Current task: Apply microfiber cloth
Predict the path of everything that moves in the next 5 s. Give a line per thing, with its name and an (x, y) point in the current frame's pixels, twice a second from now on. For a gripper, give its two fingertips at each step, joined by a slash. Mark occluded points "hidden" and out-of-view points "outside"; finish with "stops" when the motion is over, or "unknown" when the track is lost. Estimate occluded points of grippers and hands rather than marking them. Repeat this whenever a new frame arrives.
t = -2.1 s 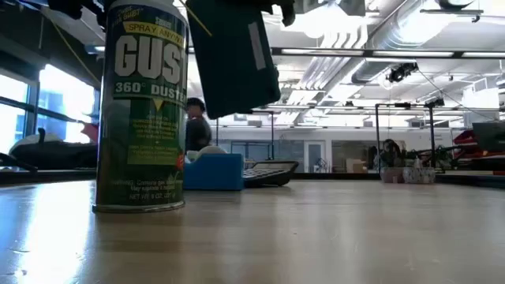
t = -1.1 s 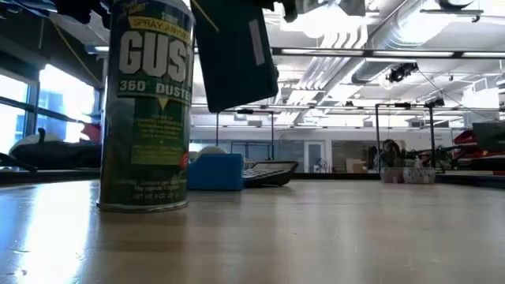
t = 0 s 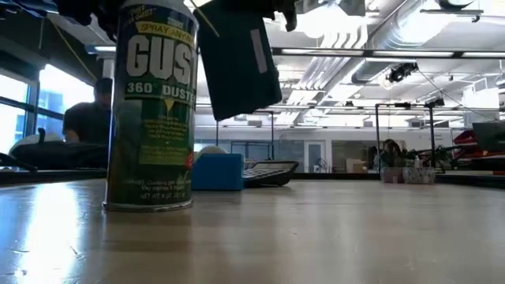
green air duster can: (153, 101) (152, 101) (153, 101) (153, 102) (157, 101) (162, 103) stops
dark teal flat case: (236, 54) (238, 60) (238, 60) (238, 60) (238, 60) (238, 60) (239, 61) (239, 61) (242, 60) stops
left gripper: (148, 32)/(164, 5) (146, 35)/(163, 6) (146, 27)/(163, 3) (146, 27)/(163, 3) (149, 30)/(166, 4) (153, 41)/(172, 8) (156, 48)/(176, 10) (154, 49)/(175, 10) (154, 47)/(174, 10) stops

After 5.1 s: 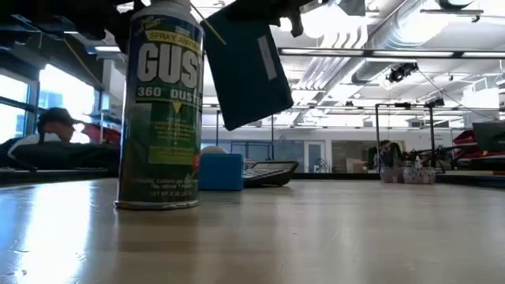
green air duster can: (162, 103) (166, 103) (165, 102) (166, 102) (172, 102) (177, 104) (180, 105) (183, 104) (185, 104) (171, 102) (162, 101)
dark teal flat case: (245, 62) (245, 62) (257, 52) (275, 57) (282, 63) (267, 65) (248, 53) (246, 50) (247, 51) (275, 45) (298, 44)
left gripper: (151, 45)/(172, 8) (158, 49)/(178, 11) (156, 53)/(176, 12) (158, 51)/(178, 11) (160, 44)/(179, 8) (166, 51)/(185, 15) (170, 55)/(189, 18) (171, 56)/(190, 19) (171, 59)/(191, 20) (157, 52)/(178, 17) (147, 48)/(167, 15)
right gripper: (228, 15)/(232, 27) (228, 15)/(232, 27) (239, 6)/(243, 18) (254, 7)/(259, 21) (257, 12)/(263, 25) (245, 18)/(250, 30) (235, 8)/(238, 20) (233, 5)/(236, 18) (233, 6)/(237, 19) (258, 3)/(262, 13) (275, 1)/(280, 10)

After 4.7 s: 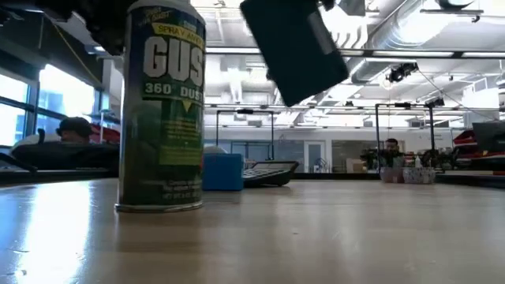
dark teal flat case: (293, 41) (302, 45) (312, 50) (304, 45) (275, 34) (240, 28) (232, 24) (227, 25) (226, 30) (225, 34) (236, 30)
right gripper: (274, 0)/(278, 8) (277, 1)/(281, 11) (279, 2)/(285, 15) (279, 3)/(284, 16) outside outside outside outside outside (221, 0)/(223, 6) outside

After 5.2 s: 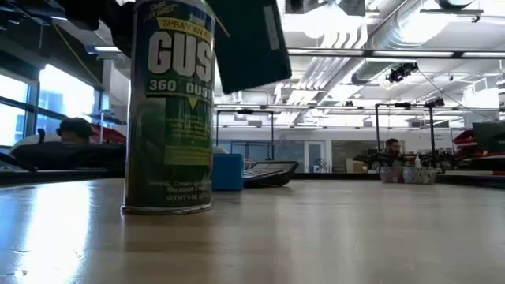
green air duster can: (170, 99) (174, 99) (175, 97) (177, 92) (176, 94) (177, 94) (177, 94) (176, 94) (174, 92) (171, 86) (168, 81)
dark teal flat case: (244, 25) (257, 28) (252, 28) (241, 26) (238, 27) (238, 28) (257, 29) (276, 30) (286, 32) (283, 34) (279, 37)
left gripper: (155, 50)/(176, 13) (159, 39)/(179, 7) (162, 36)/(182, 5) (163, 40)/(184, 6) (163, 40)/(184, 6) (166, 38)/(187, 5) (165, 28)/(186, 3) (164, 17)/(185, 1) (163, 10)/(184, 0) stops

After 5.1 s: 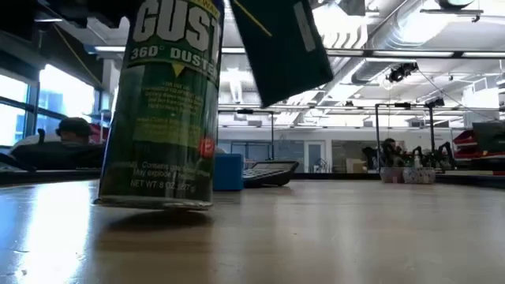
green air duster can: (167, 80) (167, 70) (171, 78) (179, 102) (180, 101) (184, 101) (186, 100) (190, 100) (196, 100) (202, 100) (202, 100)
dark teal flat case: (279, 37) (295, 28) (305, 23) (305, 23) (322, 11) (344, 8) (328, 17) (302, 26) (294, 31) stops
left gripper: (160, 12)/(180, 0) (154, 17)/(172, 1) (152, 21)/(169, 3) (148, 21)/(160, 4) (151, 16)/(163, 2) outside outside (174, 7)/(190, 1) (182, 16)/(197, 3) (193, 21)/(208, 4) (189, 10)/(205, 0)

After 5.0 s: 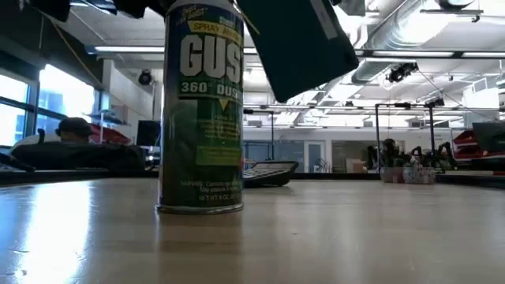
green air duster can: (202, 100) (212, 99) (209, 98) (208, 97) (210, 95) (208, 96) (202, 99) (190, 102) (183, 105) stops
dark teal flat case: (294, 27) (306, 22) (316, 20) (321, 20) (321, 20) (322, 24) (327, 29) (299, 41) (268, 64) (259, 64) (256, 59)
left gripper: (189, 10)/(205, 0) (201, 8)/(217, 0) (238, 9)/(223, 11) (252, 7)/(225, 15) (254, 6)/(227, 15) (241, 3)/(221, 16) (215, 0)/(208, 16) (219, 3)/(199, 19) (214, 10)/(195, 22) stops
right gripper: outside outside outside outside outside outside outside (273, 0)/(277, 9) (247, 20)/(252, 31) (239, 20)/(245, 32) (238, 15)/(243, 27)

